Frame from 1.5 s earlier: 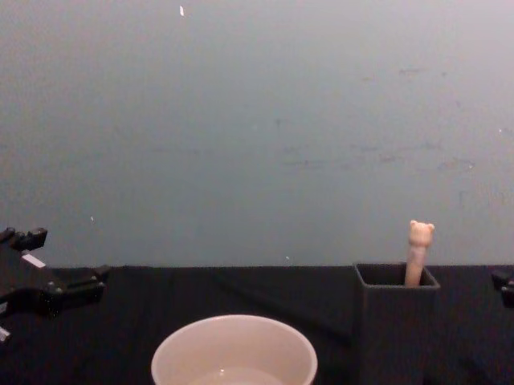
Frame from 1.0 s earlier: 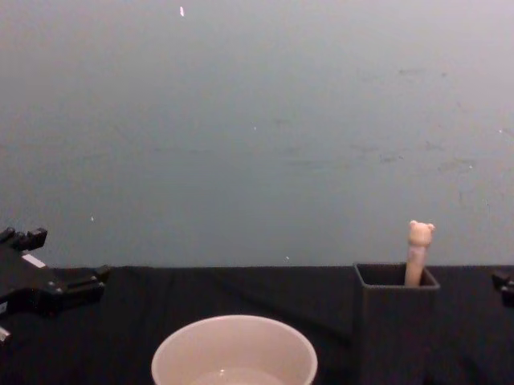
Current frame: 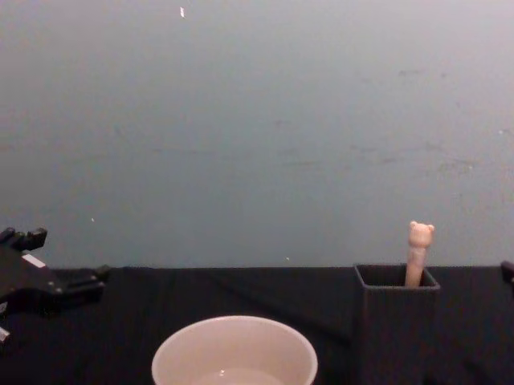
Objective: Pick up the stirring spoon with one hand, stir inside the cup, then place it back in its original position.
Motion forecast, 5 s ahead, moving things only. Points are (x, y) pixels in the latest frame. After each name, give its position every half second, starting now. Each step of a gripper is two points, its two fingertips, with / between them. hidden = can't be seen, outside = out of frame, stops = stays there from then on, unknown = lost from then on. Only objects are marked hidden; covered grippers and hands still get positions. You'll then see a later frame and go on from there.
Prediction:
metal spoon with beige bear handle: (409, 306) (409, 306) (409, 306) (409, 306) (409, 306) (409, 306) (409, 306) (413, 306) (412, 297) (412, 251) (404, 185)
robot's right gripper: (511, 270)/outside (496, 294)/outside (435, 272)/(488, 245) (407, 260)/(458, 238) (396, 250)/(447, 230) (396, 250)/(447, 230) (403, 246)/(438, 232) (417, 242)/(429, 237) (413, 239)/(424, 235) (422, 184)/(434, 182) (431, 99)/(443, 99)

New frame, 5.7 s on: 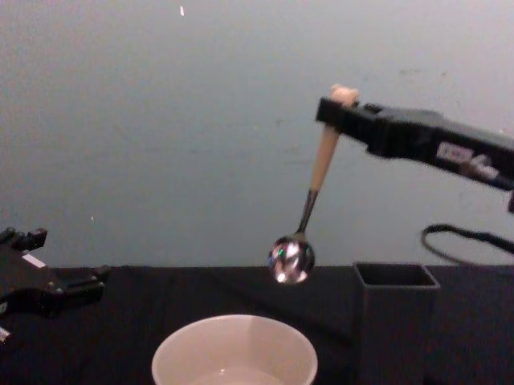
metal spoon with beige bear handle: (314, 186) (276, 255) (252, 307) (227, 325) (242, 309) (277, 314) (263, 329) (236, 345) (261, 321) (270, 326) (239, 336)
robot's right gripper: (323, 113)/(335, 111) (272, 178)/(284, 172) (245, 235)/(257, 228) (215, 262)/(227, 253) (228, 234)/(241, 228) (284, 243)/(296, 236) (255, 275)/(267, 268) (220, 276)/(233, 268) (251, 246)/(263, 240) (266, 257)/(278, 250) (220, 269)/(233, 261)

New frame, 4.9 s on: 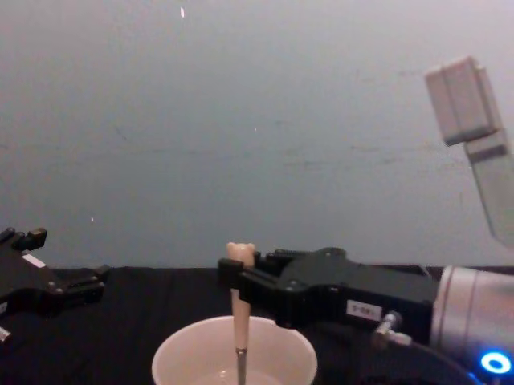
metal spoon with beige bear handle: (241, 341) (232, 318) (263, 320) (257, 330) (248, 315) (264, 279) (299, 204) (335, 175) (364, 191) (393, 208) (398, 256)
robot's right gripper: (230, 270)/(243, 262) (218, 251)/(231, 245) (258, 246)/(270, 239) (241, 271)/(254, 264) (234, 247)/(247, 241) (252, 219)/(265, 214) (295, 128)/(307, 127) (371, 53)/(383, 54) (406, 74)/(418, 74) (404, 130)/(417, 130) (397, 186)/(409, 185)

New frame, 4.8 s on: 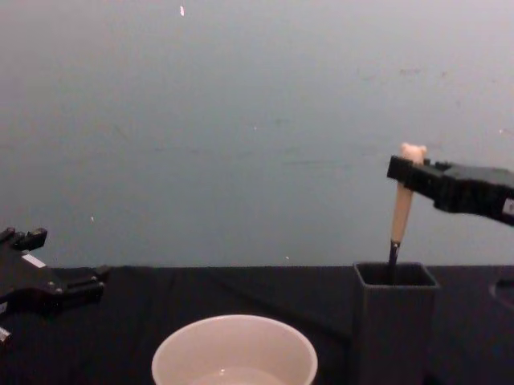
metal spoon with beige bear handle: (396, 240) (402, 282) (402, 297) (404, 302) (402, 302) (409, 306) stops
robot's right gripper: (398, 166)/(410, 165) (400, 210)/(412, 208) (399, 229)/(411, 227) (400, 235)/(412, 234) (398, 234)/(412, 232) (383, 234)/(421, 230) (378, 234)/(429, 227) (437, 166)/(506, 148) (463, 279)/outside (464, 287)/outside (463, 286)/outside

